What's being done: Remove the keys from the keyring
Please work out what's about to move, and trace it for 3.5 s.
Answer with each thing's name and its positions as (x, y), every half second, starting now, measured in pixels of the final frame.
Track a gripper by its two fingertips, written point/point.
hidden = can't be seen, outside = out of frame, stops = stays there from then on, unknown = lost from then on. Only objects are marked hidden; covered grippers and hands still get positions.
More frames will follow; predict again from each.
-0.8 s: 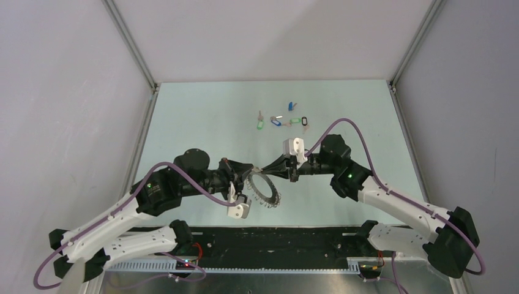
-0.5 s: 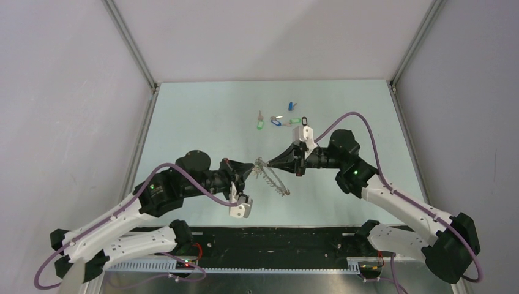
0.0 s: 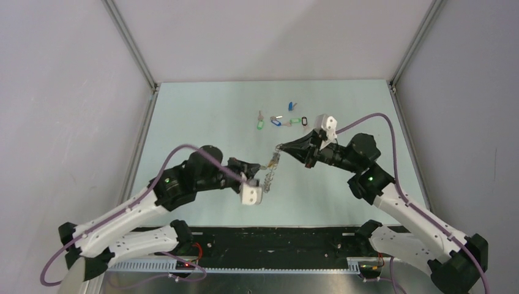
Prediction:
large metal keyring disc: (272, 170) (313, 153) (326, 153) (331, 157) (315, 162) (266, 156) (215, 146) (206, 144)
key with green tag: (261, 167) (270, 122) (271, 118) (271, 119) (270, 118) hidden hidden (270, 118)
robot's left gripper: (259, 167)/(259, 167) (268, 124)/(268, 124) (266, 118)/(267, 118) (259, 114)/(277, 115) (240, 102)/(261, 100) (188, 109)/(212, 108) (176, 122)/(203, 120) (172, 107)/(199, 103)
robot's right gripper: (280, 145)/(280, 145) (324, 131)/(324, 131) (343, 136)/(343, 136) (344, 139)/(344, 139) (326, 146)/(326, 146) (270, 141)/(270, 141) (238, 111)/(256, 102) (296, 102)/(319, 94)

